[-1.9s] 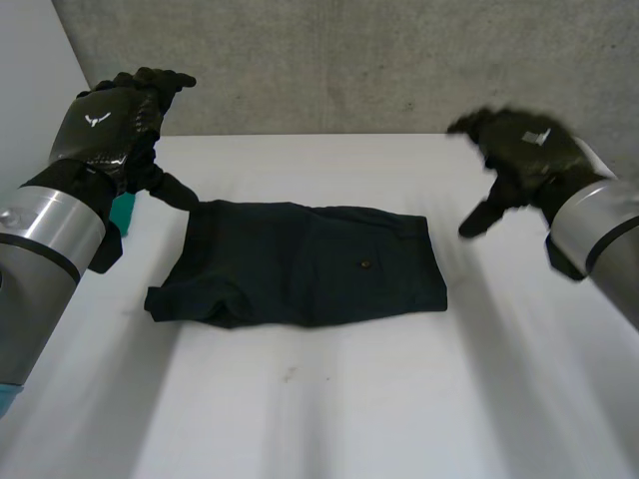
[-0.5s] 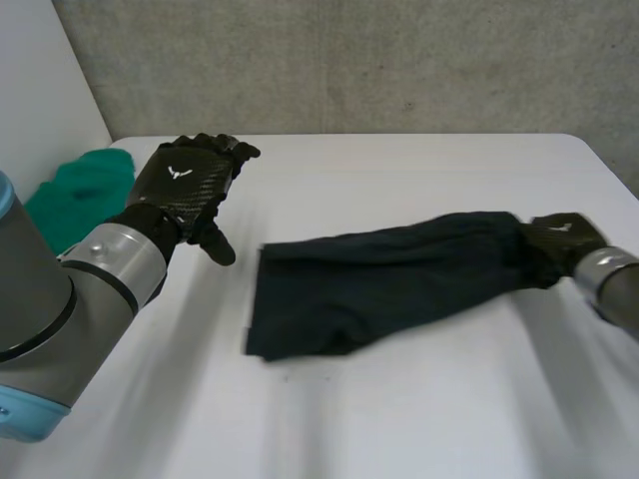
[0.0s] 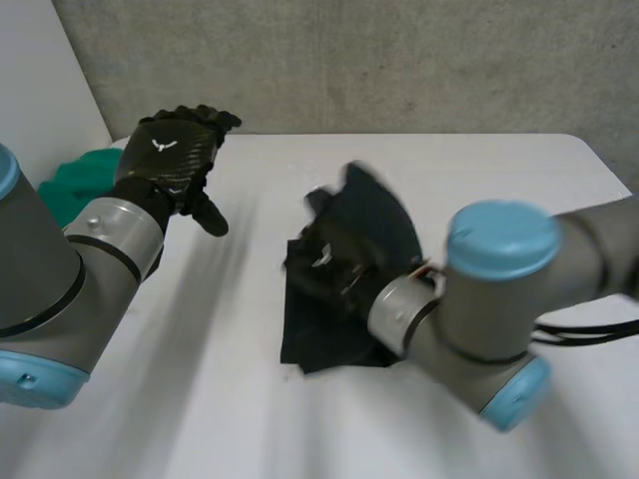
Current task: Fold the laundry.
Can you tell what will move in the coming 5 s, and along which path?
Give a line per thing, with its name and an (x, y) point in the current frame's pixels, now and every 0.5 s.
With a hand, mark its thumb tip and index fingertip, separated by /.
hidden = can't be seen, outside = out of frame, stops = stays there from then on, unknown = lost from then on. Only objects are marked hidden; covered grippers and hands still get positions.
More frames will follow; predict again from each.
dark shorts: (351, 282) (350, 294) (348, 296) (348, 296) (348, 296) (346, 295) (426, 226) (584, 188) (596, 202) (601, 212) (601, 212)
left robot hand: (223, 232)/(239, 123) (268, 233)/(290, 130) (312, 331)/(324, 246) (304, 268)/(337, 166) (306, 239)/(351, 123) (307, 237)/(351, 118) (305, 236)/(346, 117) (307, 238)/(346, 124) (307, 240)/(347, 126) (307, 242)/(346, 128) (249, 202)/(270, 87)
right robot hand: (295, 279)/(293, 249) (391, 253)/(363, 163) (402, 309)/(377, 241) (425, 281)/(410, 201) (421, 318)/(405, 235) (401, 321)/(389, 284) (464, 214)/(451, 185) (637, 210)/(633, 170) outside (637, 225)/(626, 158) (497, 227)/(472, 156)

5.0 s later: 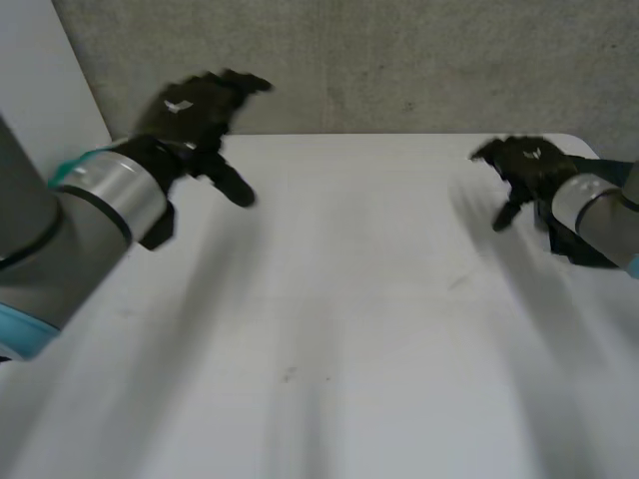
green towel: (70, 214) (70, 214) (75, 211) (157, 219) (269, 281) (292, 295) (281, 281) (255, 246) (283, 182) (335, 237) (347, 306)
left robot hand: (249, 202)/(270, 87) (59, 222)/(77, 145) (70, 228)/(76, 190) (190, 210)/(204, 172) (205, 242)/(228, 162) (215, 310)/(237, 242) (213, 306)/(230, 259) (183, 188)/(195, 155) (147, 91)/(149, 67) (143, 149)/(138, 129) (166, 248)/(171, 183)
right robot hand: (497, 227)/(472, 156) (383, 237)/(355, 128) (395, 321)/(355, 216) (449, 283)/(419, 178) (460, 280)/(430, 181) (444, 307)/(411, 215) (420, 301)/(389, 227) (386, 239)/(369, 199) (410, 127)/(399, 98) (404, 156)/(385, 121) (405, 249)/(370, 188)

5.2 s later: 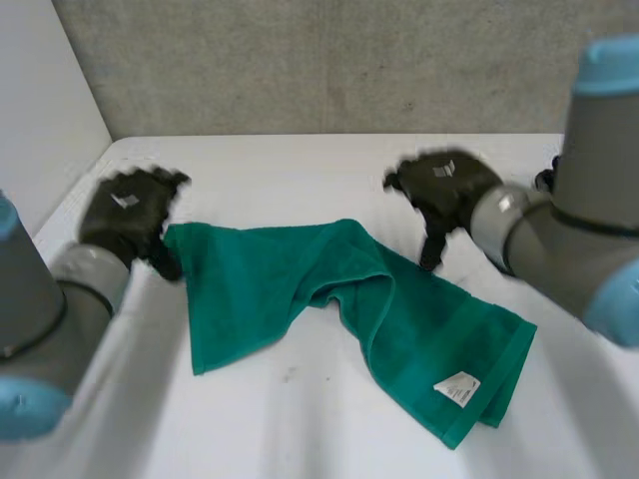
green towel: (351, 309) (351, 309) (351, 309) (352, 309) (352, 304) (352, 298) (351, 297) (356, 293) (364, 294) (371, 301) (371, 301)
left robot hand: (176, 276)/(187, 180) (205, 363)/(222, 269) (207, 351)/(219, 258) (206, 353)/(218, 259) (208, 363)/(222, 268) (213, 386)/(234, 293) (225, 368)/(242, 293) (221, 322)/(235, 282) (208, 292)/(219, 260) (203, 287)/(214, 254) (200, 281)/(211, 250)
right robot hand: (427, 265)/(386, 186) (444, 450)/(404, 352) (437, 437)/(406, 346) (442, 417)/(422, 342) (462, 373)/(447, 326) (518, 312)/(508, 286) (528, 304)/(521, 281) (532, 300)/(523, 272) (528, 318)/(510, 244) (480, 355)/(459, 274) (441, 415)/(419, 330)

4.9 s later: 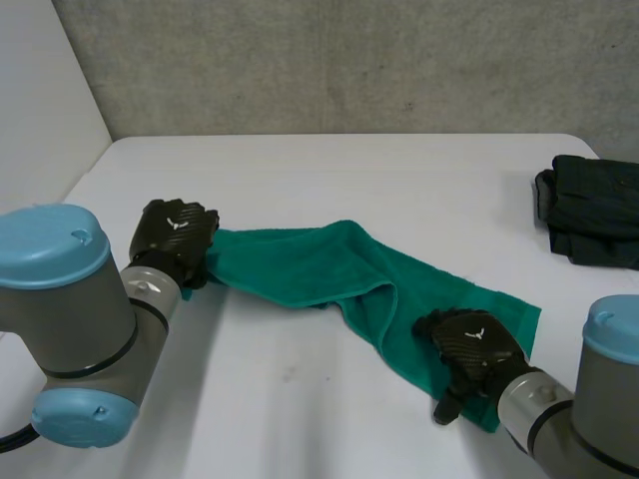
green towel: (371, 301) (371, 301) (370, 301) (337, 288) (296, 271) (281, 245) (271, 237) (273, 240) (277, 243) (281, 246) (289, 247)
left robot hand: (201, 281)/(212, 250) (199, 281)/(210, 249) (199, 284)/(210, 252) (183, 235)/(186, 205) (163, 174)/(156, 147) (181, 110)/(171, 79) (170, 80)/(157, 48) (161, 84)/(148, 53) (154, 94)/(141, 65) (149, 104)/(136, 76) (146, 110)/(134, 80)
right robot hand: (440, 418)/(416, 330) (443, 400)/(430, 329) (450, 373)/(435, 325) (448, 366)/(427, 307) (443, 364)/(416, 286) (388, 362)/(371, 285) (405, 314)/(390, 270) (431, 336)/(410, 287) (455, 379)/(426, 313) (475, 406)/(441, 334) (501, 338)/(471, 296)

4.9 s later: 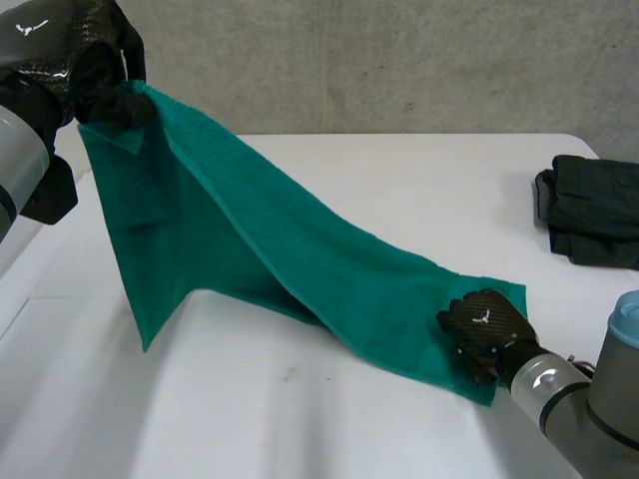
green towel: (283, 244) (315, 259) (237, 181) (205, 156) (201, 167) (173, 198) (159, 234) (278, 263) (347, 179) (349, 159) (355, 291)
left robot hand: (151, 110)/(139, 81) (127, 109)/(113, 79) outside outside outside outside outside outside (154, 158)/(149, 135) (154, 154)/(156, 129) (186, 257)/(188, 234)
right robot hand: (481, 377)/(445, 331) (581, 184)/(572, 156) outside outside (295, 302)/(288, 228) (262, 320)/(249, 256) (255, 339)/(236, 293) (403, 270)/(380, 238) (492, 169)/(467, 140) (483, 204)/(449, 164) (510, 333)/(474, 270)

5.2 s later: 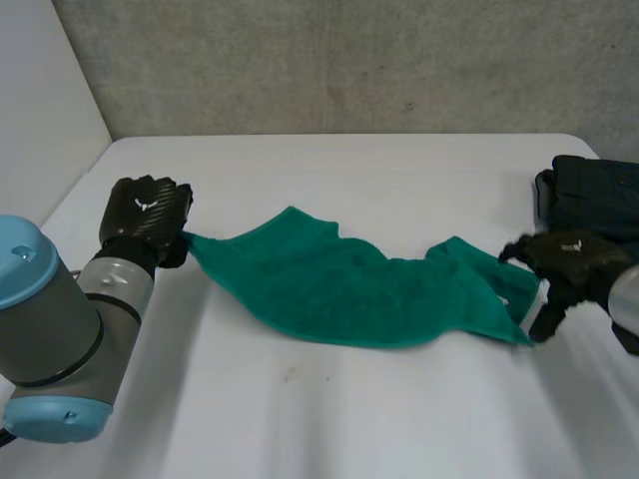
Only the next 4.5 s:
green towel: (355, 289) (355, 289) (359, 279) (320, 269) (314, 291) (315, 297) (315, 294) (314, 291) (313, 279) (316, 243)
left robot hand: (183, 253)/(184, 230) (184, 256)/(185, 232) (177, 244)/(177, 220) (120, 194)/(117, 168) (143, 224)/(144, 200) (153, 236)/(154, 213) (151, 237)/(152, 214) (150, 237)/(151, 214) (139, 222)/(140, 198) (101, 163)/(99, 137)
right robot hand: (536, 336)/(502, 258) (507, 325)/(496, 277) (522, 274)/(513, 243) (554, 212)/(539, 188) (512, 276)/(480, 228) (512, 371)/(467, 303) (510, 365)/(474, 308) (509, 345)/(476, 300) (526, 298)/(498, 264) (593, 153)/(583, 133)

